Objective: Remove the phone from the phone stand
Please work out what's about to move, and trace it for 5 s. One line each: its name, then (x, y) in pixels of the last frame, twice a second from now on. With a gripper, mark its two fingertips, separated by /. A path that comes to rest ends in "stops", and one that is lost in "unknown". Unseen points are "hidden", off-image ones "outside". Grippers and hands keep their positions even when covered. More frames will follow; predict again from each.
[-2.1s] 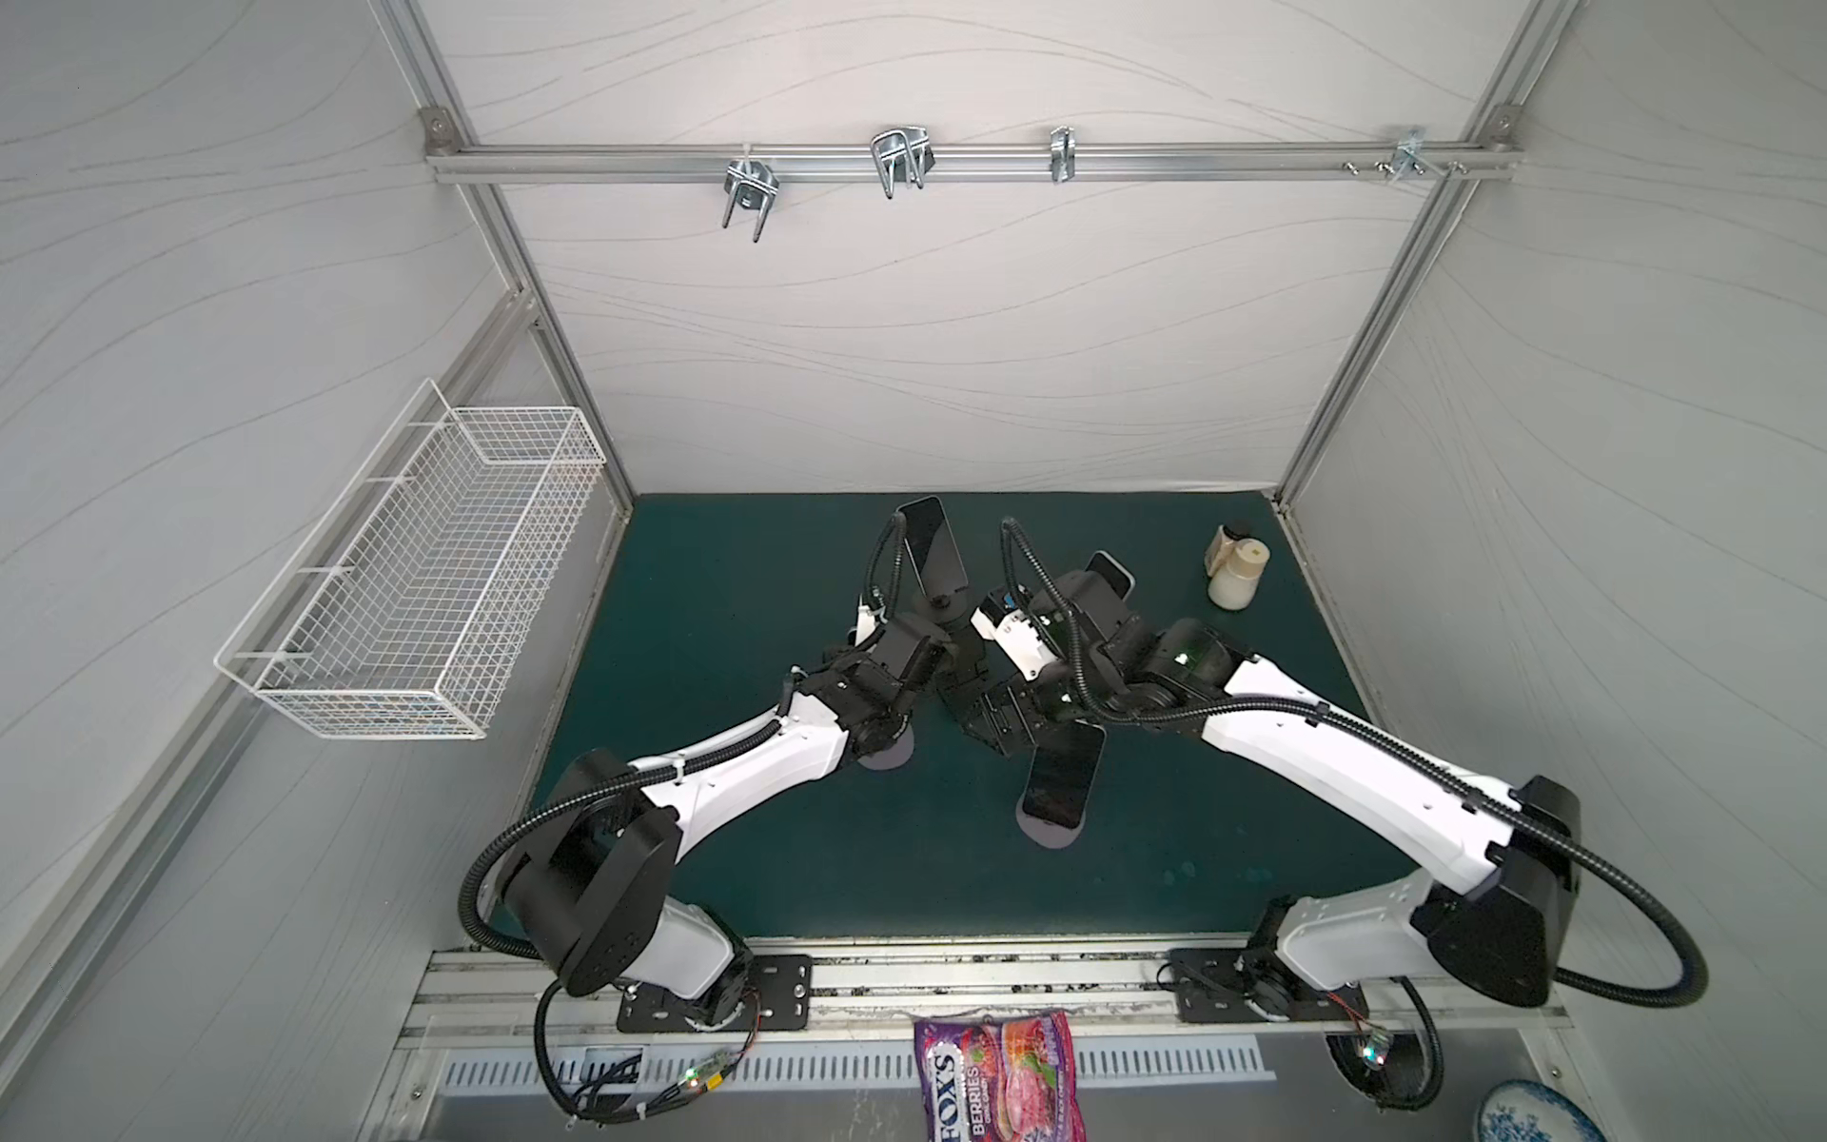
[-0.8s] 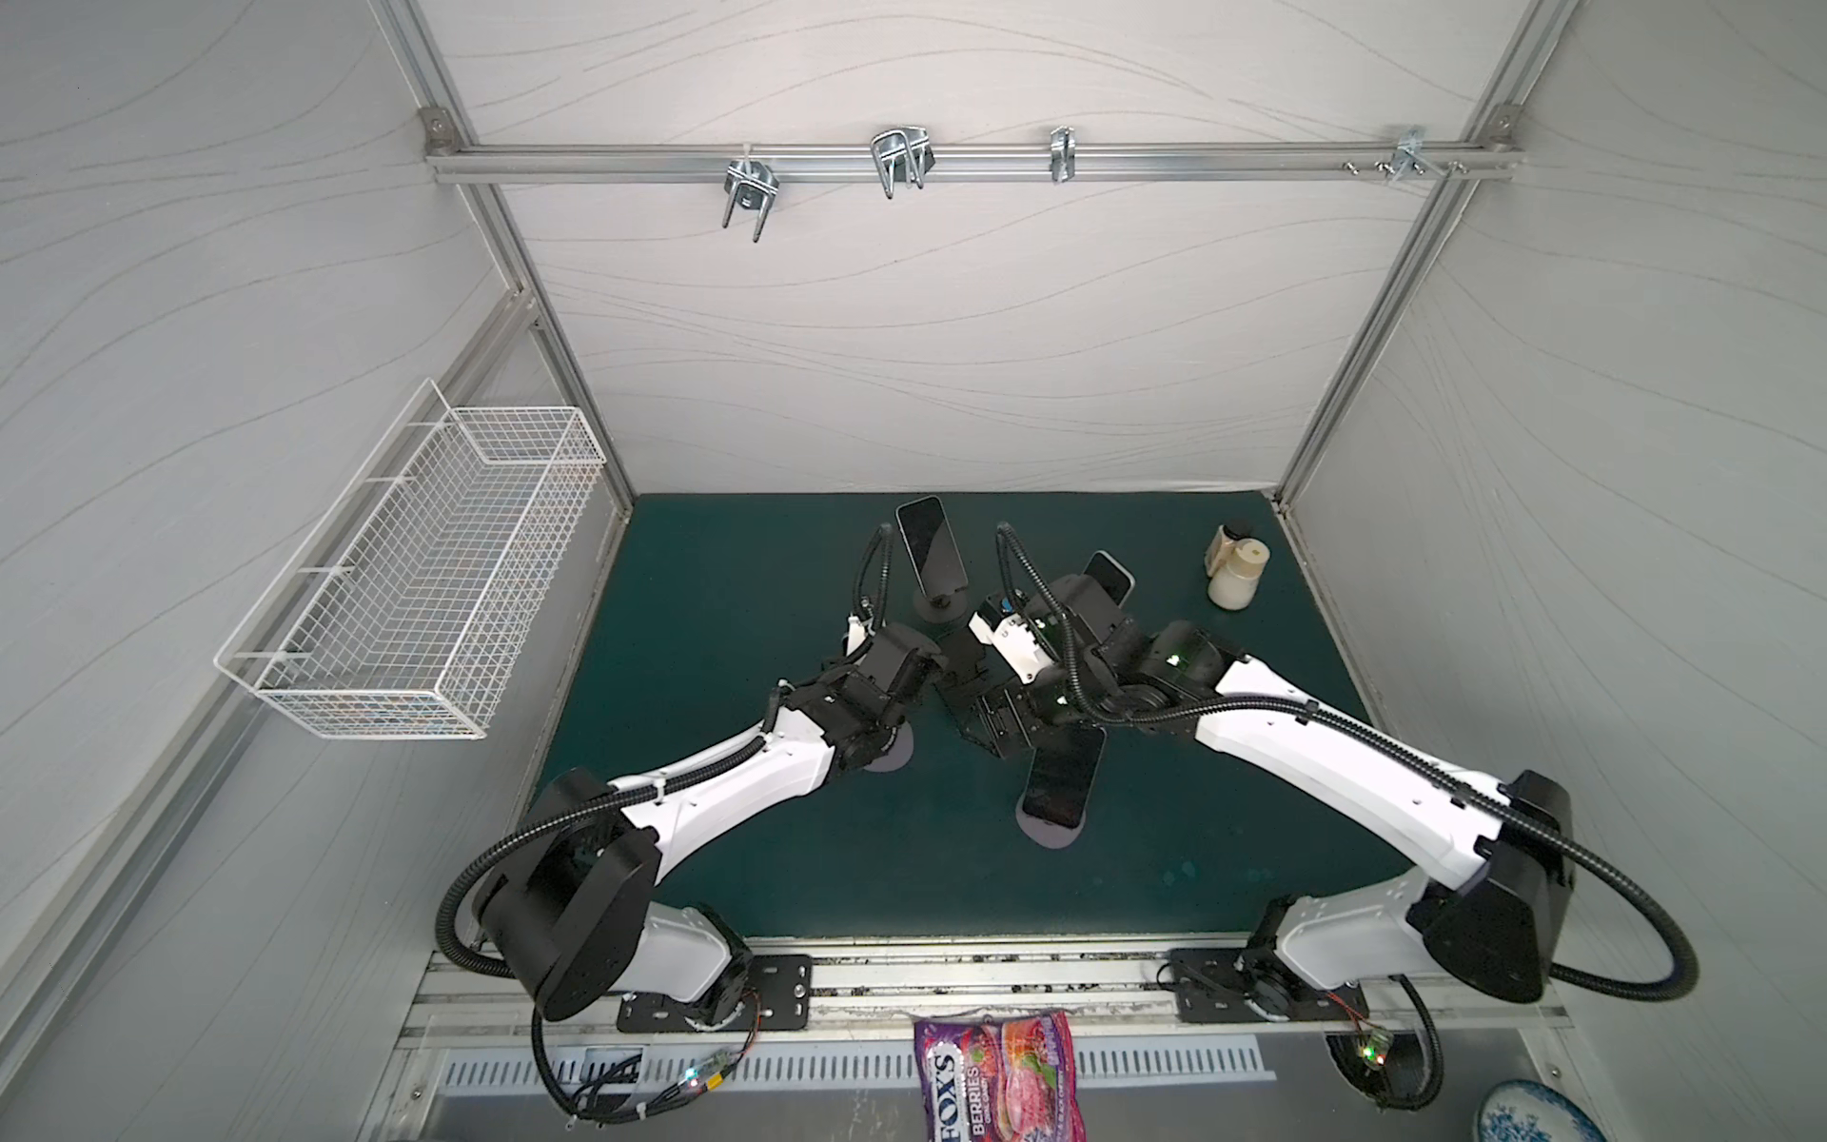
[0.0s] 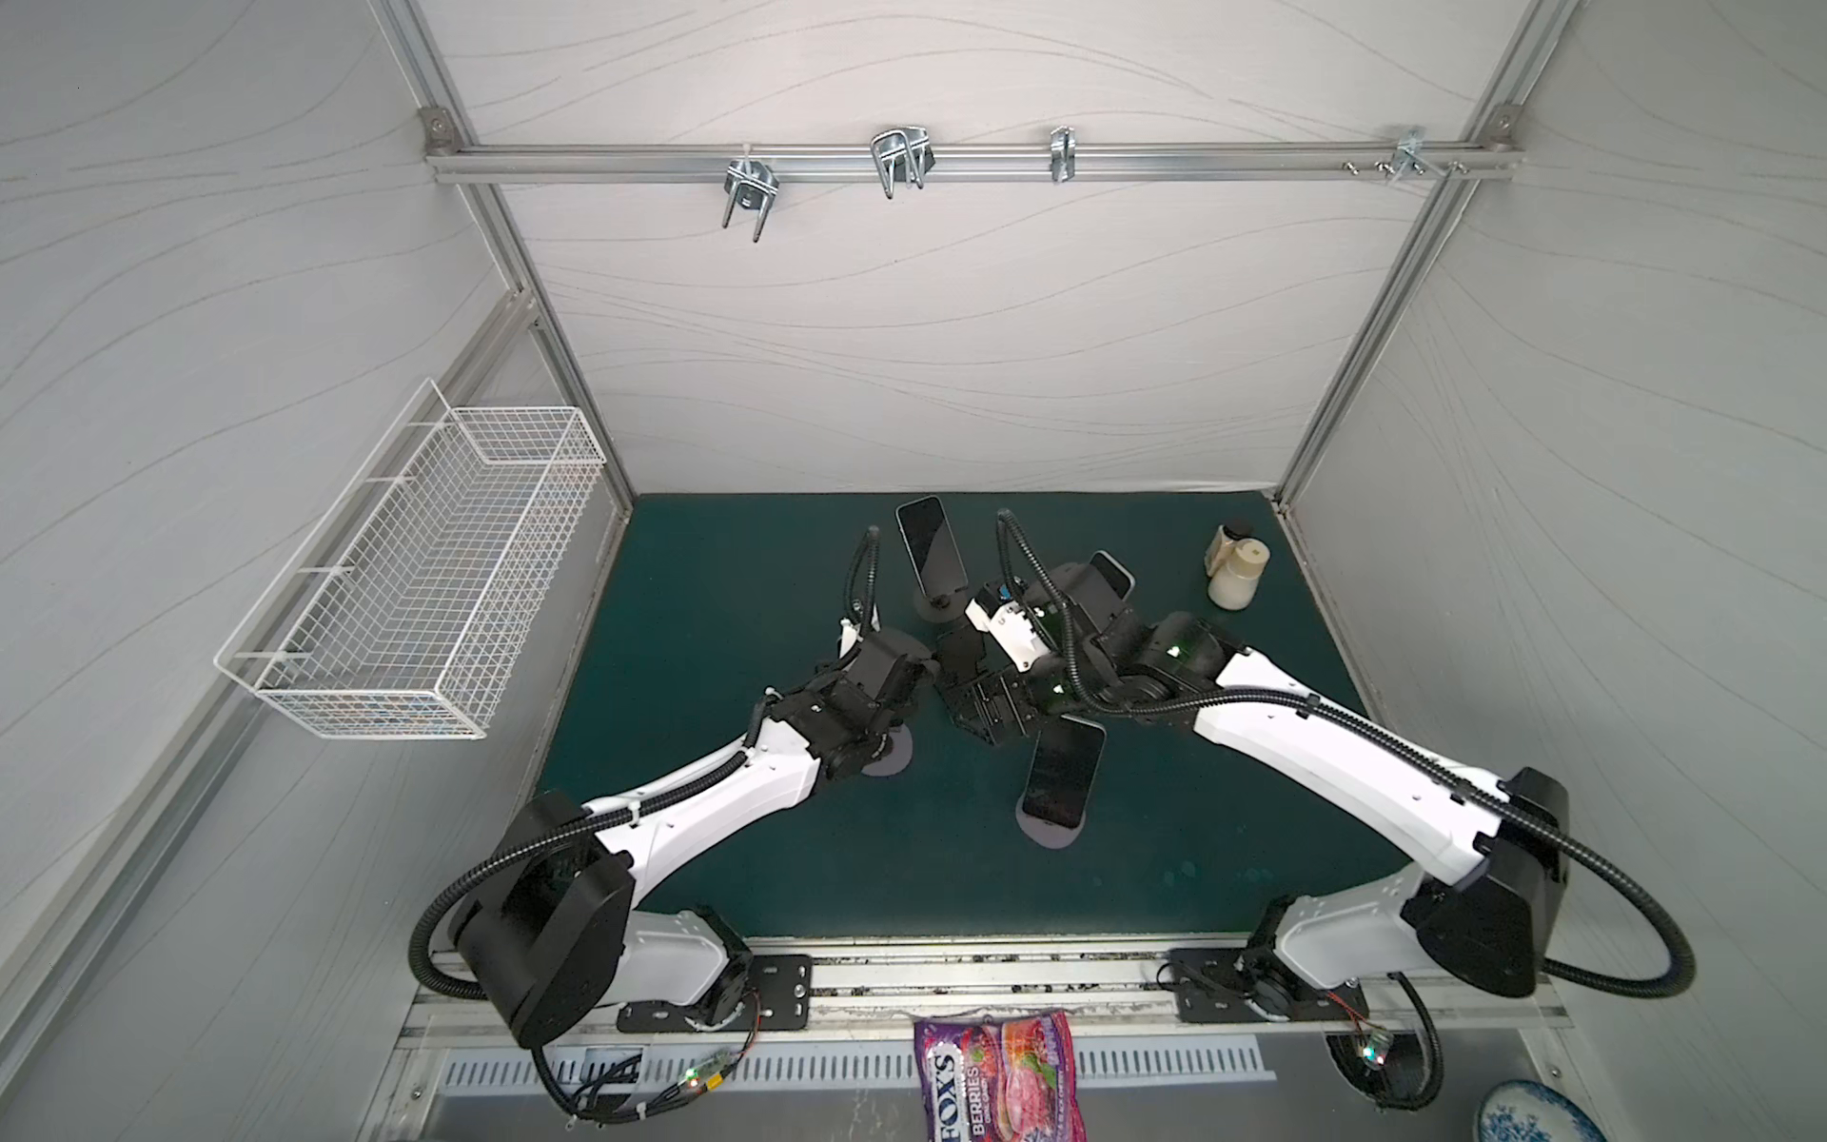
black smartphone: hidden hidden hidden hidden hidden hidden hidden (782, 739) (768, 736) (759, 707) (766, 658)
left gripper: (882, 674)/(928, 694) (862, 677)/(911, 694) (856, 677)/(905, 694) (849, 679)/(900, 697) (846, 679)/(897, 697) (836, 685)/(888, 702) (799, 699)/(854, 714) (767, 722)/(825, 730) (738, 726)/(802, 728) (729, 694)/(794, 694) (735, 644)/(798, 644)
right gripper: (939, 694)/(991, 745) (933, 685)/(988, 739) (931, 674)/(985, 731) (927, 670)/(981, 727) (925, 668)/(979, 726) (925, 665)/(971, 719) (919, 685)/(956, 725) (903, 712)/(942, 746) (881, 733)/(926, 761) (865, 738)/(912, 764) (855, 737)/(903, 760)

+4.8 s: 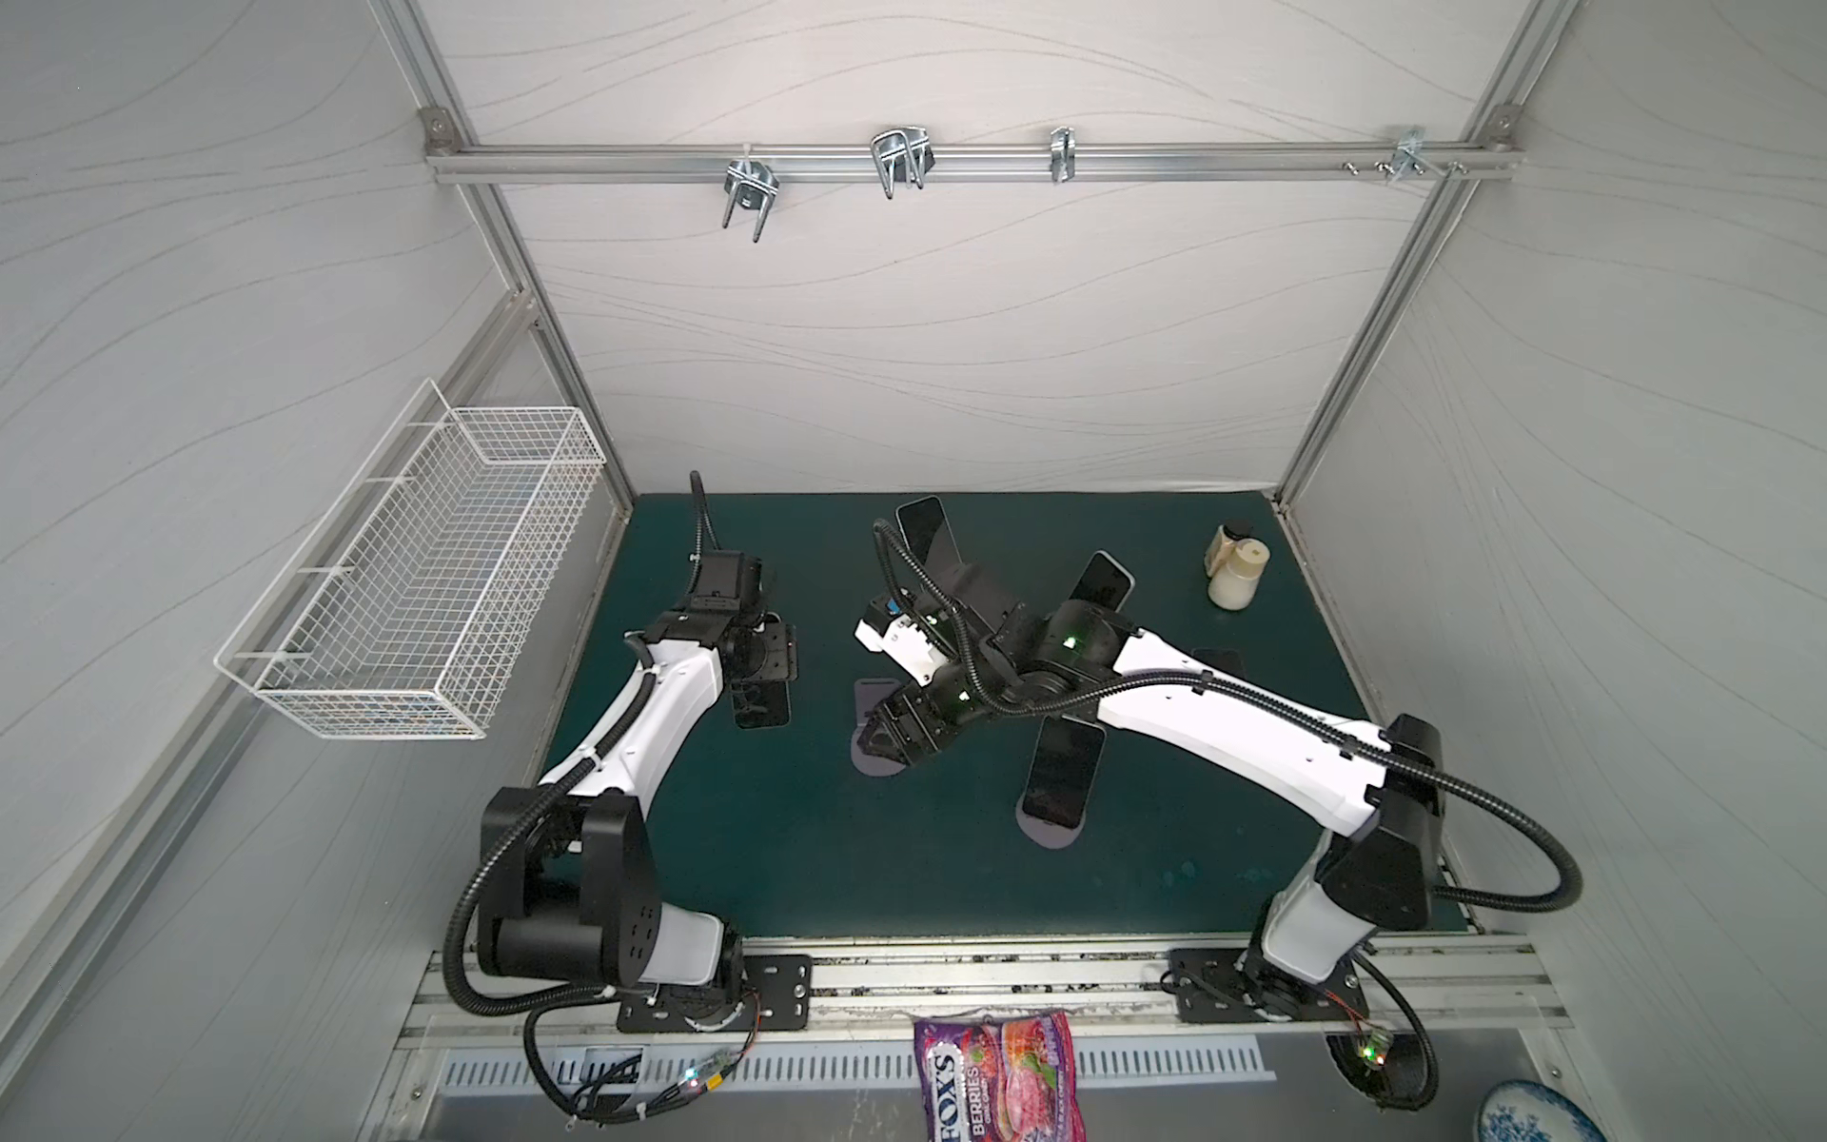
black smartphone: (759, 679) (771, 637) (769, 643) (767, 649) (764, 654) (759, 654) (754, 654) (739, 645) stops
left gripper: (731, 665)/(794, 665) (742, 622)/(805, 622) (740, 627)/(803, 627) (738, 633)/(801, 633) (735, 637)/(798, 637) (730, 637)/(793, 637) (725, 637)/(788, 637) (711, 628)/(774, 628) stops
right gripper: (859, 737)/(905, 762) (854, 739)/(902, 759) (875, 756)/(925, 777) (896, 772)/(947, 794) (914, 786)/(965, 809) (915, 791)/(966, 813) (916, 797)/(968, 817) (916, 797)/(971, 819) (919, 799)/(973, 819) stops

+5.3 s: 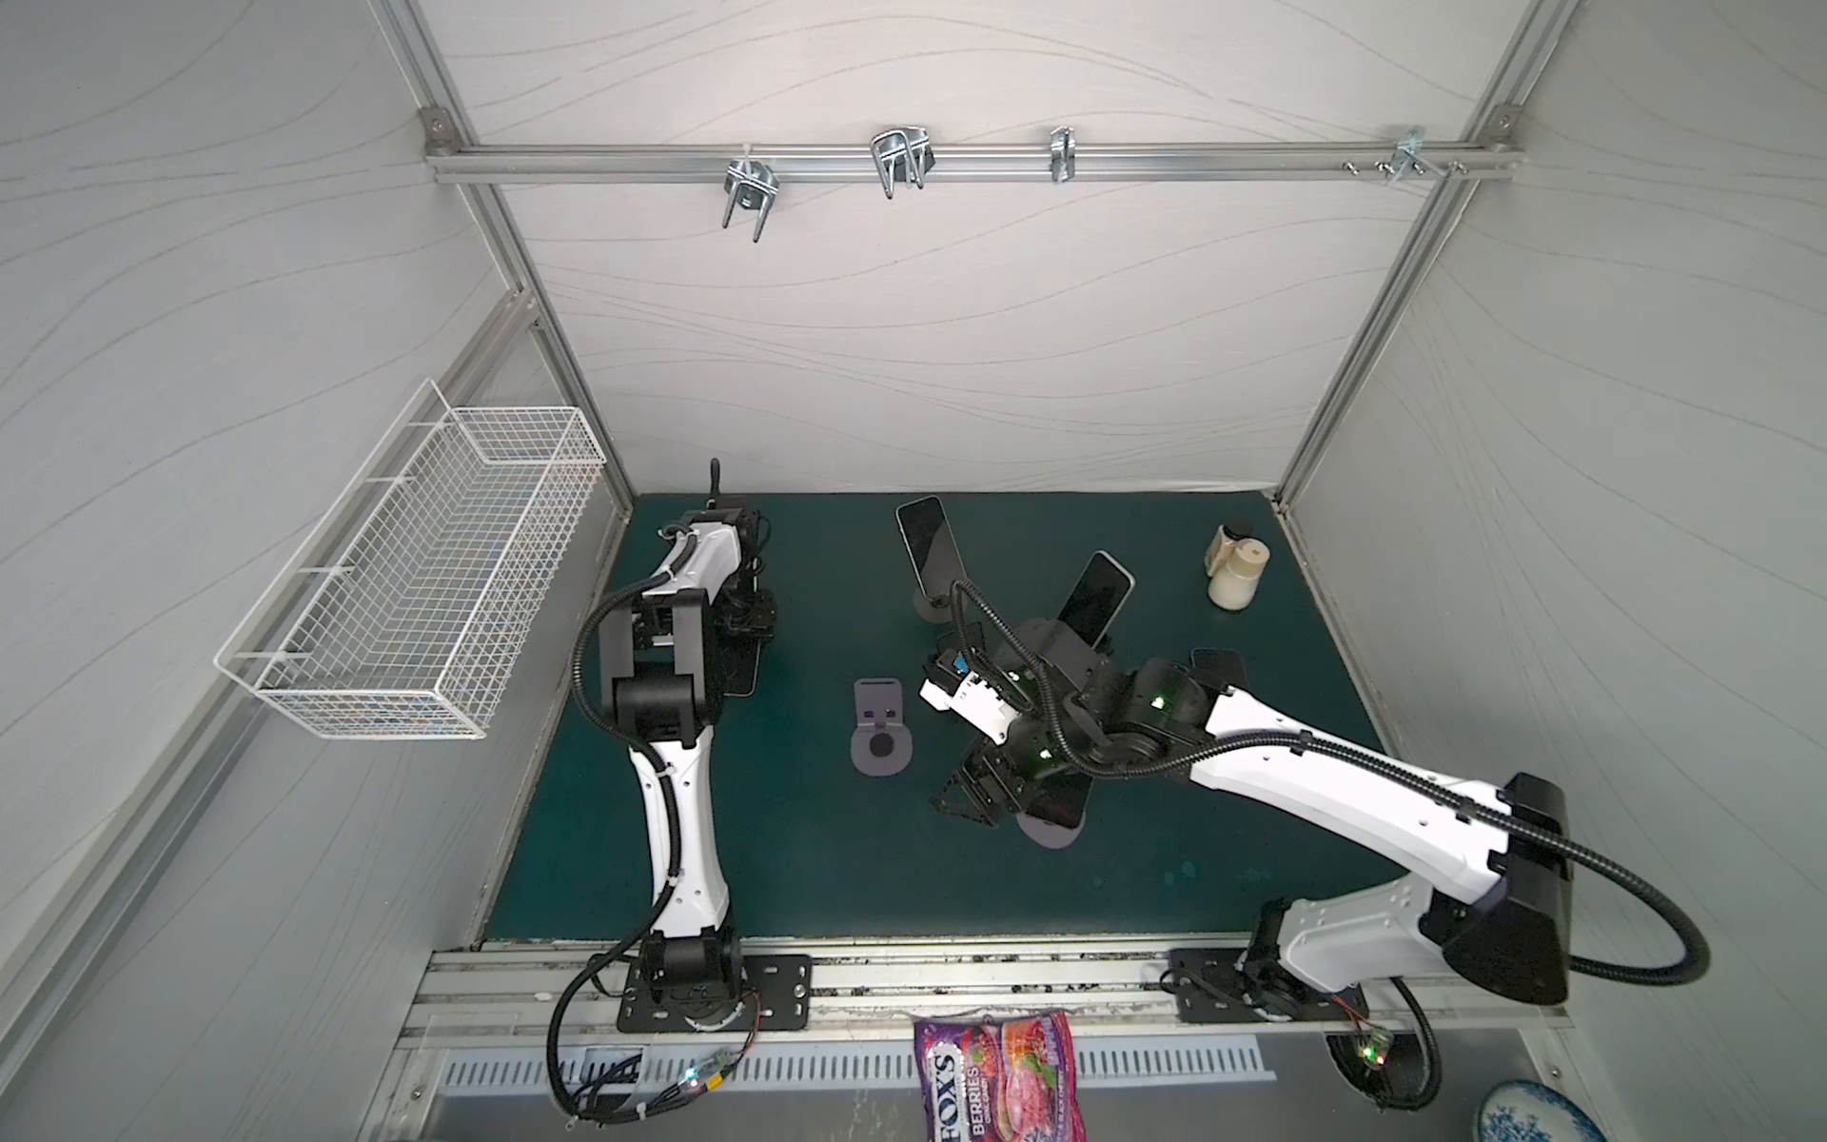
left gripper: (705, 637)/(768, 637) (705, 637)/(771, 637) (702, 637)/(774, 637) (698, 633)/(775, 633) (702, 613)/(776, 613) (717, 599)/(789, 599) (756, 572)/(795, 595) (814, 573)/(808, 626) (854, 624)/(824, 688) (866, 678)/(818, 754) (878, 709)/(820, 787)
right gripper: (936, 802)/(988, 825) (936, 802)/(988, 825) (936, 802)/(988, 825) (942, 797)/(993, 823) (957, 782)/(1010, 816) (978, 762)/(1032, 808) (993, 733)/(1042, 789) (999, 706)/(1036, 767) (987, 681)/(1014, 743) (954, 665)/(980, 720) (974, 678)/(1010, 727)

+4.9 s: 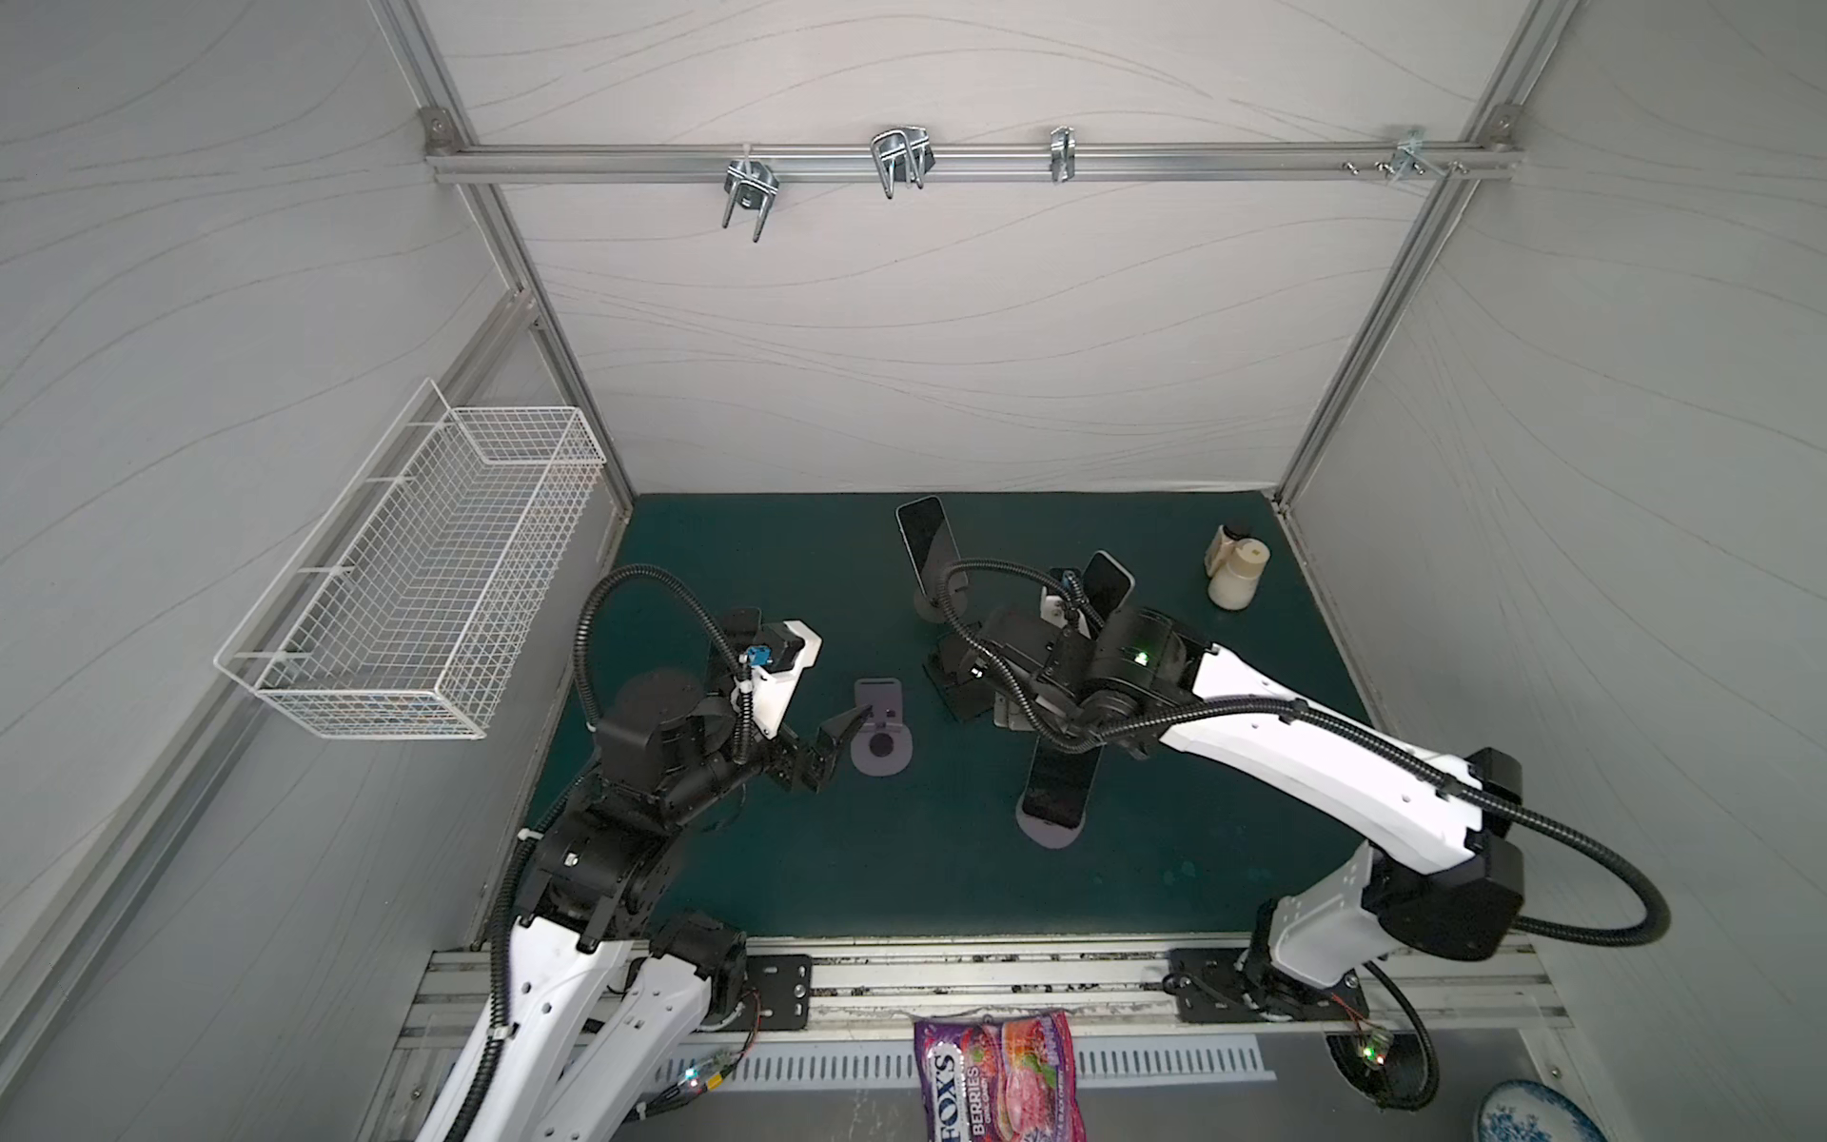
left gripper: (871, 705)/(814, 785) (896, 719)/(839, 791) (893, 723)/(844, 793) (848, 731)/(905, 791) (846, 731)/(901, 812) (848, 728)/(899, 823) (854, 722)/(899, 818) (854, 724)/(897, 822) (850, 732)/(893, 830) stops
right gripper: (956, 671)/(991, 722) (1022, 697)/(1065, 739) (1007, 733)/(1080, 766) (1005, 748)/(1088, 777) (1008, 752)/(1093, 777) (1012, 754)/(1097, 777) stops

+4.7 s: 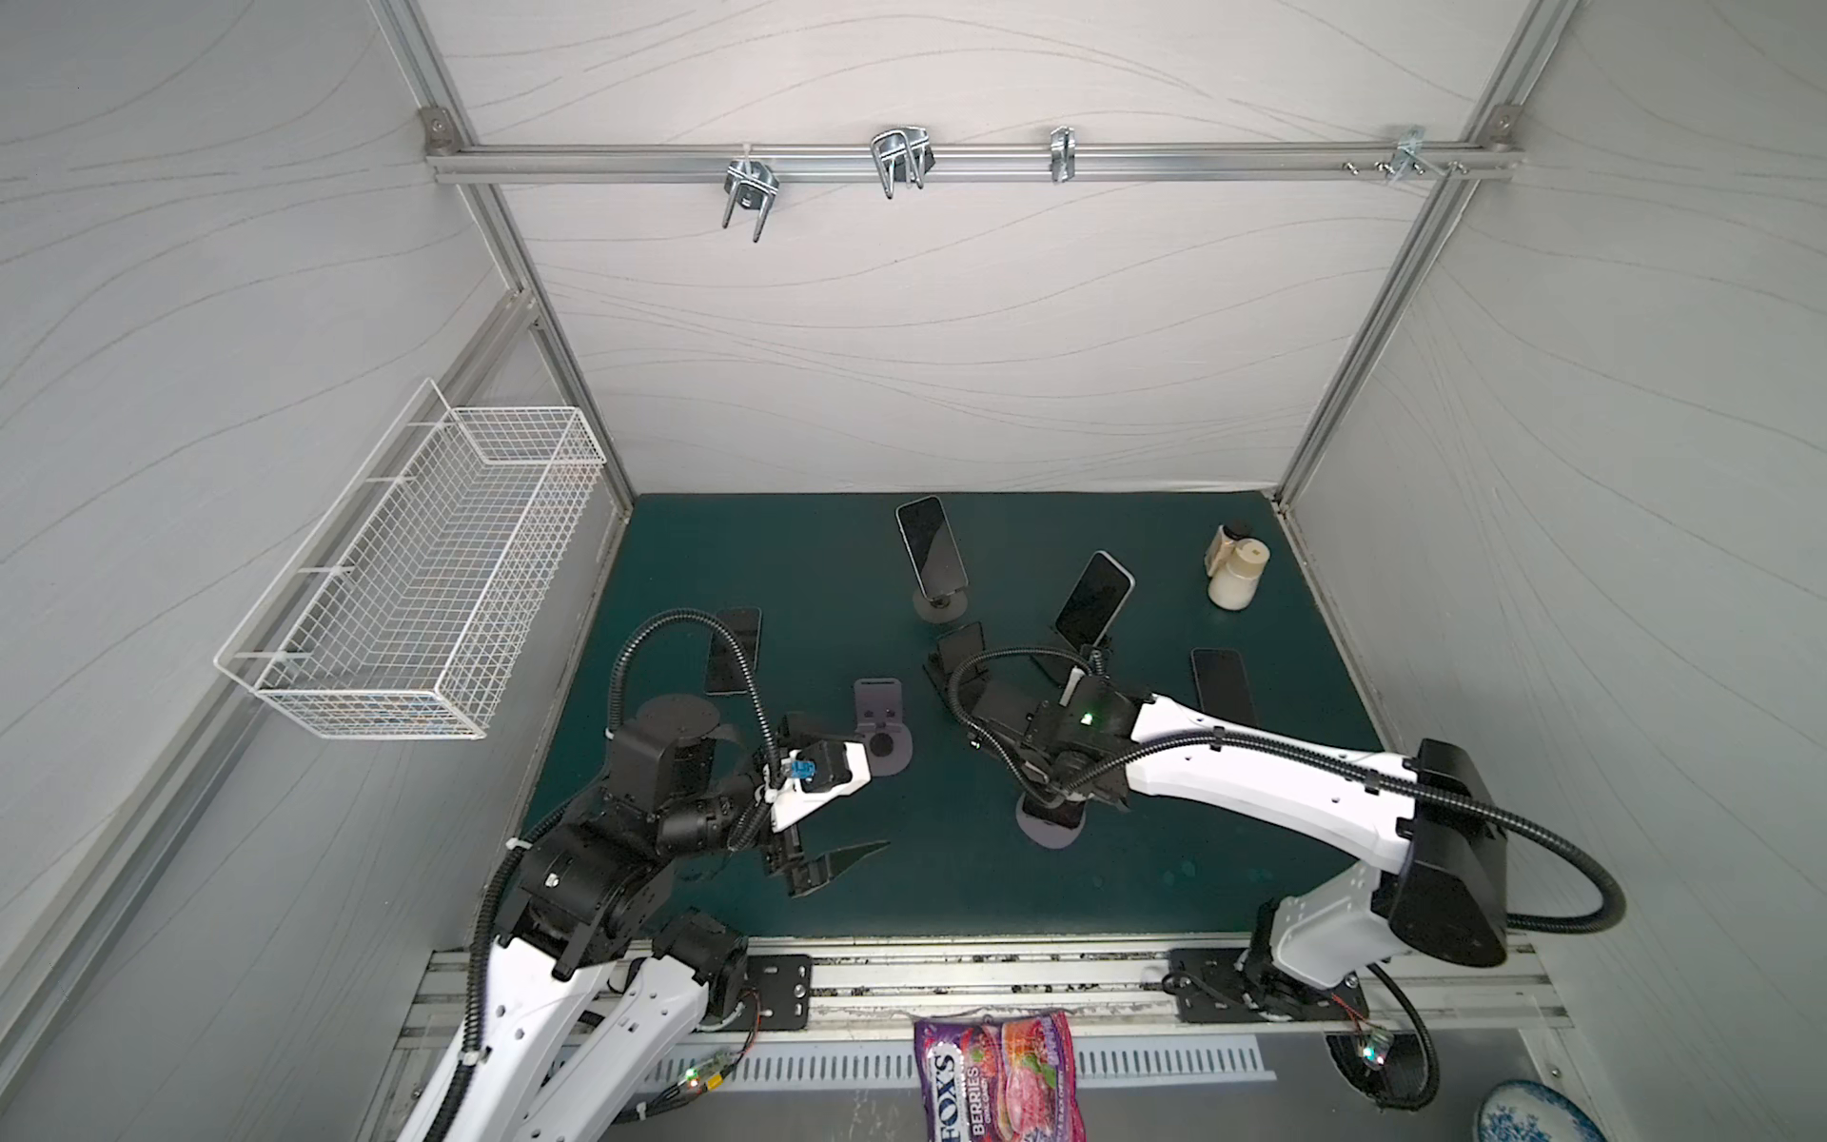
black smartphone: (1062, 771) (1062, 771) (1062, 771) (1062, 771) (1062, 770) (1062, 767) (1063, 763) (1088, 760) (1145, 748) (1173, 725) (1178, 715)
left gripper: (845, 742)/(888, 842) (845, 742)/(888, 842) (845, 742)/(888, 839) (845, 742)/(888, 837) (845, 741)/(886, 835) (846, 737)/(886, 832) (852, 723)/(895, 817) (871, 706)/(914, 797) (902, 694)/(945, 777) (965, 671)/(1005, 759) (978, 656)/(1018, 743)
right gripper: (1022, 762)/(1099, 779) (1025, 762)/(1096, 779) (1028, 762)/(1096, 779) (1028, 762)/(1096, 779) (1028, 761)/(1096, 778) (1028, 758)/(1096, 774) (1029, 754)/(1097, 767) (1054, 744)/(1124, 755) (1113, 719)/(1185, 731) (1141, 689)/(1212, 701) (1147, 681)/(1216, 690)

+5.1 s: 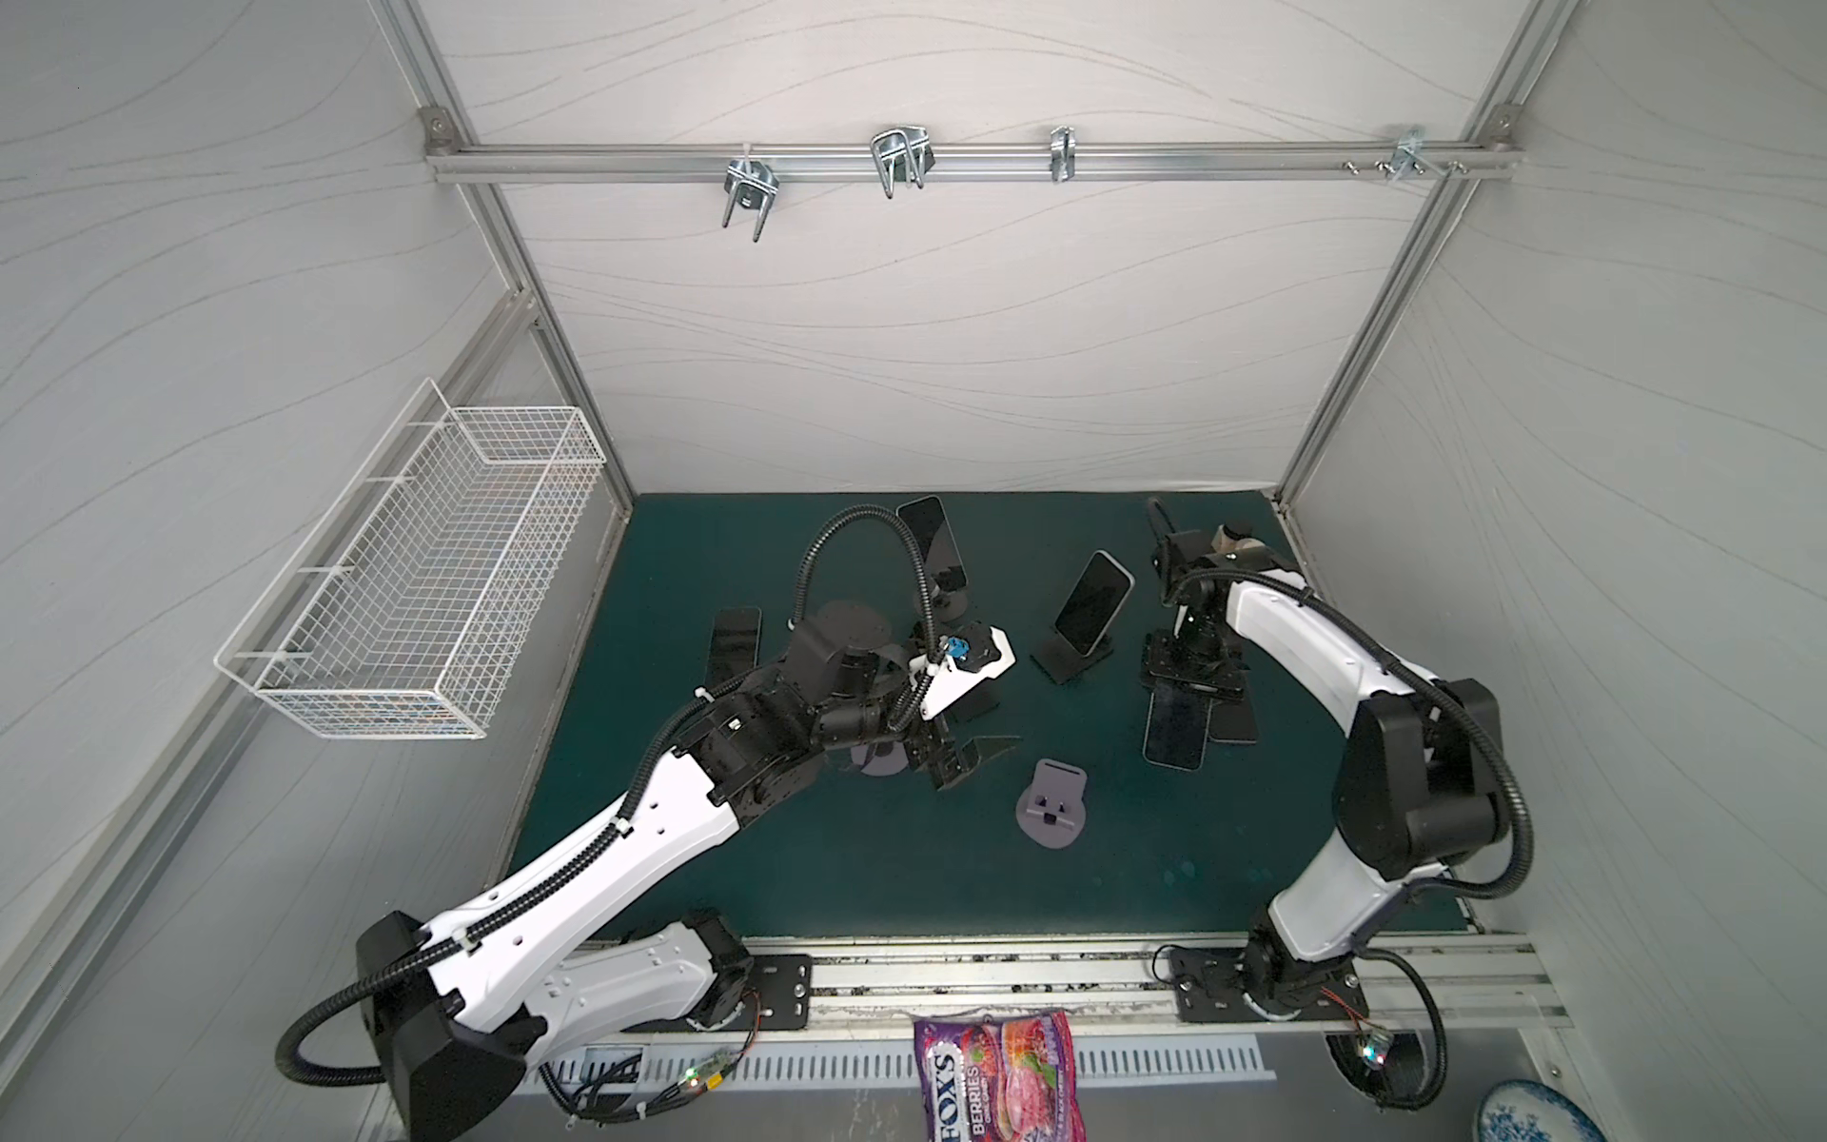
right gripper: (1148, 679)/(1216, 688) (1136, 668)/(1205, 677) (1136, 670)/(1202, 676) (1136, 669)/(1202, 673) (1136, 669)/(1202, 672) (1135, 670)/(1202, 673) (1130, 666)/(1204, 669) (1129, 662)/(1210, 665) (1134, 656)/(1219, 661) (1143, 652)/(1235, 660) (1155, 644)/(1251, 658)

